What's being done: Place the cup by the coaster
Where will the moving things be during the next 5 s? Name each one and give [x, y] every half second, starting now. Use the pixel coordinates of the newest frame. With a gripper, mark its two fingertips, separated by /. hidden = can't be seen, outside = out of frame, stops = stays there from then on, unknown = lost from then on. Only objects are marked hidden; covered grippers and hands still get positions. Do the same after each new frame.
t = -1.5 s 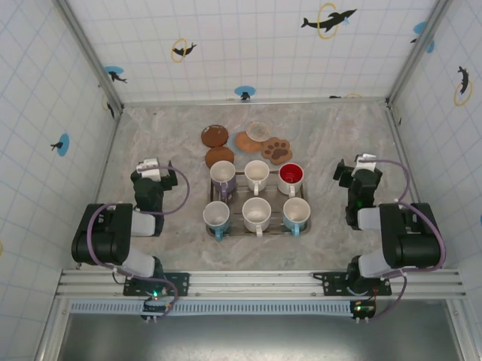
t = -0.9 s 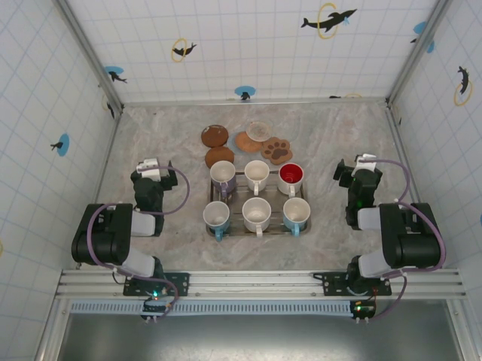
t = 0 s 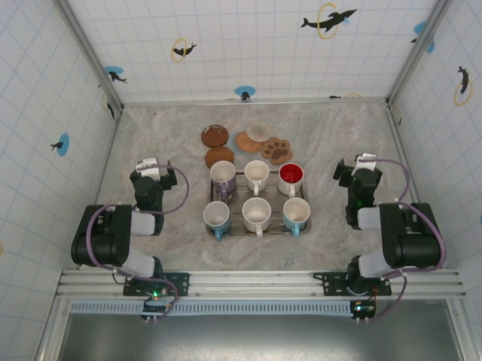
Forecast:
paw-shaped cork coaster: [276, 150] [276, 150] [276, 150] [276, 150] [276, 150] [277, 150] [278, 150] [286, 147] [297, 142] [304, 140] [310, 138]
robot's left gripper: [142, 165]/[168, 162] [138, 146]/[163, 142] [175, 127]/[193, 129] [195, 131]/[213, 135] [198, 132]/[216, 135] stops
robot's right gripper: [343, 160]/[370, 165] [343, 143]/[370, 148] [305, 119]/[328, 118] [269, 140]/[288, 134] [267, 154]/[284, 148] [265, 158]/[282, 150] [266, 157]/[283, 149] [275, 152]/[292, 147] [285, 146]/[303, 143] [292, 142]/[310, 141] [298, 140]/[316, 140]

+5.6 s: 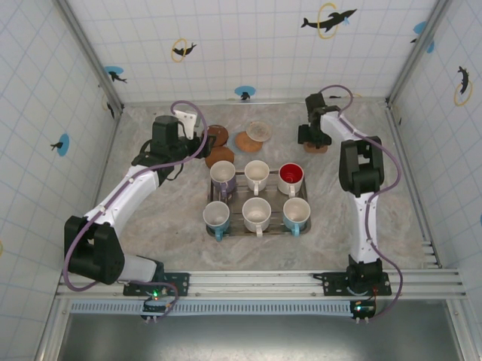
scuffed dark brown coaster: [215, 136] [215, 136] [215, 136] [215, 136] [215, 136] [215, 136] [214, 137] [208, 139] [197, 142] [188, 143] [184, 143]
robot's left gripper: [197, 135]/[215, 138] [198, 135]/[216, 138] [198, 122]/[216, 124] [205, 114]/[222, 116] [211, 127]/[228, 130] [214, 129]/[230, 131] [210, 130]/[227, 131] [205, 132]/[221, 134] [193, 135]/[210, 136] [184, 136]/[200, 137] [180, 134]/[197, 136]
robot's right gripper: [303, 141]/[321, 142] [303, 142]/[322, 143] [299, 128]/[318, 128] [289, 133]/[309, 134] [290, 144]/[311, 145] [292, 147]/[313, 149] [293, 147]/[314, 150] [292, 147]/[313, 150] [291, 147]/[312, 150] [289, 147]/[310, 149] [280, 133]/[299, 135]

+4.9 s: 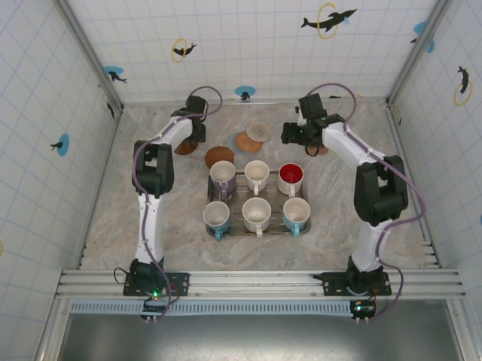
paw-shaped cork coaster: [316, 141] [316, 141] [316, 141] [316, 141] [316, 141] [316, 141] [316, 141] [319, 141] [323, 140] [328, 140] [330, 140]
whitish woven coaster: [258, 131] [258, 131] [258, 131] [259, 131] [265, 130] [277, 134] [286, 140] [290, 143] [296, 143] [300, 142] [302, 142]
robot's left gripper: [180, 136]/[197, 137] [184, 109]/[201, 109] [234, 122]/[234, 122] [244, 139]/[244, 139] [242, 142]/[242, 142] stops
robot's right gripper: [282, 137]/[302, 139] [275, 121]/[275, 121] [263, 127]/[263, 127] [263, 130]/[264, 131] [270, 130]/[270, 130] [284, 135]/[285, 135] [290, 142]/[290, 142] [297, 143]/[297, 143] [302, 142]/[302, 142] [306, 141]/[306, 141] [303, 123]/[303, 123]

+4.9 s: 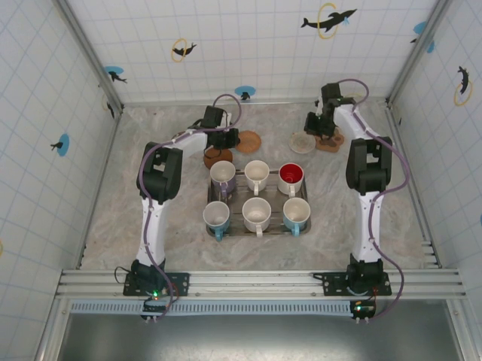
orange woven coaster: [247, 141] [247, 141] [247, 141] [247, 141] [256, 142] [257, 142] [257, 142] [258, 142] [264, 142] [271, 141] [277, 139]
robot's left gripper: [240, 142]/[240, 142] [234, 124]/[234, 124] [226, 138]/[226, 138] stops
robot's right gripper: [307, 132]/[307, 132] [268, 123]/[268, 123] [257, 141]/[257, 141] [259, 142]/[259, 142] [268, 140]/[268, 140] [260, 139]/[260, 139] [261, 139]/[261, 139] [267, 142]/[267, 142] [274, 141]/[275, 141] [281, 139]/[282, 139] [288, 138]/[288, 138]

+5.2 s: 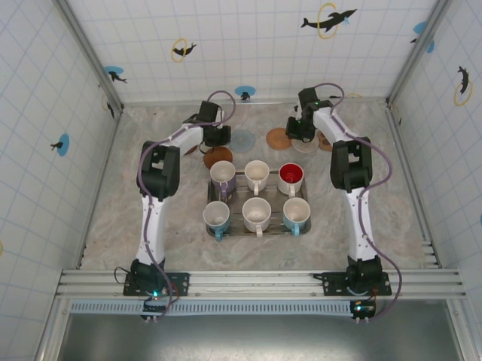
robot's left gripper: [229, 140]/[229, 140] [232, 140]/[232, 140] [234, 138]/[234, 138] [233, 131]/[233, 131] [232, 125]/[232, 125] [225, 127]/[225, 127] [220, 140]/[220, 140] [218, 143]/[218, 143] [216, 143]/[216, 143] [211, 153]/[213, 153] [195, 161]/[205, 159]
robot's right gripper: [290, 137]/[290, 137] [288, 137]/[288, 137] [286, 137]/[286, 137] [285, 137]/[286, 137] [298, 129]/[299, 130] [306, 136]/[308, 137] [305, 142]/[307, 142] [303, 141]/[305, 141] [303, 139]/[306, 140] [299, 125]/[304, 126] [244, 129]/[249, 129]

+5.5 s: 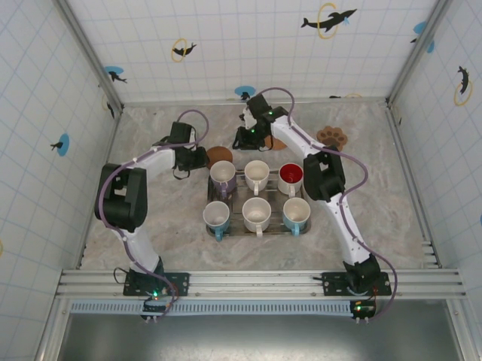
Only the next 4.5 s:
brown wooden coaster: [218, 158] [219, 158] [220, 156] [222, 149] [221, 146] stops
robot's left gripper: [198, 163]/[209, 161] [203, 167]/[212, 164] [207, 166]/[214, 164] [211, 156]/[216, 154] [206, 150]/[211, 148] [203, 140]/[209, 138] [209, 137]/[215, 135] [216, 140]/[221, 138] [223, 140]/[228, 138] [224, 136]/[229, 134]
robot's right gripper: [234, 147]/[241, 148] [229, 155]/[237, 156] [228, 160]/[234, 161] [225, 160]/[230, 161] [225, 153]/[230, 155] [231, 142]/[236, 144] [243, 134]/[243, 134] [245, 137]/[246, 137] [247, 140]/[248, 140] [247, 141]/[247, 141]

